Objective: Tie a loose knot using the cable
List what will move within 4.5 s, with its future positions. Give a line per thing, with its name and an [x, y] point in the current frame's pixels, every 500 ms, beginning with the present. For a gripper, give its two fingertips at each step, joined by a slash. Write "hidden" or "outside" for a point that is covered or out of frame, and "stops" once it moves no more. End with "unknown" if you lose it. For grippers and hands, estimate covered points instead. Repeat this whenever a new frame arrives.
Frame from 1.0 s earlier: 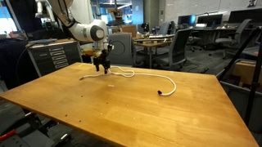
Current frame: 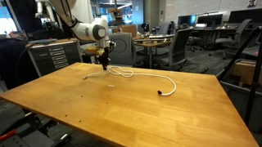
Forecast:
white cable: [132, 75] [127, 71] [109, 61] [94, 53] [111, 41] [121, 46] [119, 56] [129, 61] [134, 65] [132, 76]
gripper: [105, 70]/[105, 70] [105, 45]/[104, 45] [88, 17]/[87, 17] outside outside outside outside outside [125, 7]/[124, 7] [120, 40]/[117, 41]

